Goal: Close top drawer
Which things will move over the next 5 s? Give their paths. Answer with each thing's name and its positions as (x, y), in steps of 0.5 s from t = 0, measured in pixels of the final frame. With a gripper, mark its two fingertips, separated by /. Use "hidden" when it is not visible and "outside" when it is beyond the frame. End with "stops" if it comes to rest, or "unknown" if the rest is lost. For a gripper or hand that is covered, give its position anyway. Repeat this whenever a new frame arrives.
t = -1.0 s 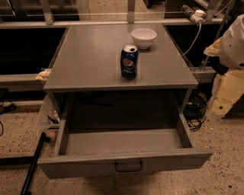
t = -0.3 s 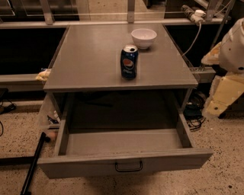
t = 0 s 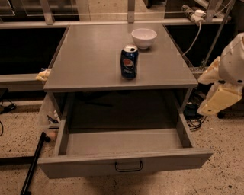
gray drawer with black handle: (125, 134) (125, 134) (125, 134) (125, 134) (125, 134) (125, 134) (125, 134) (125, 134) (124, 131) (124, 125) (123, 117)
robot gripper with yellow fingers: (199, 80)/(199, 112) (188, 110)/(190, 123) (185, 123)/(186, 129) (186, 135)/(187, 139) (190, 157)/(191, 161) (187, 165)/(188, 170) (182, 165)/(183, 170) (176, 161)/(176, 166) (170, 156)/(170, 160) (165, 147)/(165, 150) (163, 134)/(163, 137)

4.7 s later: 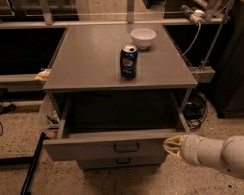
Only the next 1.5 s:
gray drawer with black handle: (124, 122) (123, 115) (122, 107) (121, 102)
robot gripper with yellow fingers: (164, 142)/(164, 146) (163, 129)/(163, 133) (159, 117)/(159, 120) (155, 108)/(155, 112)

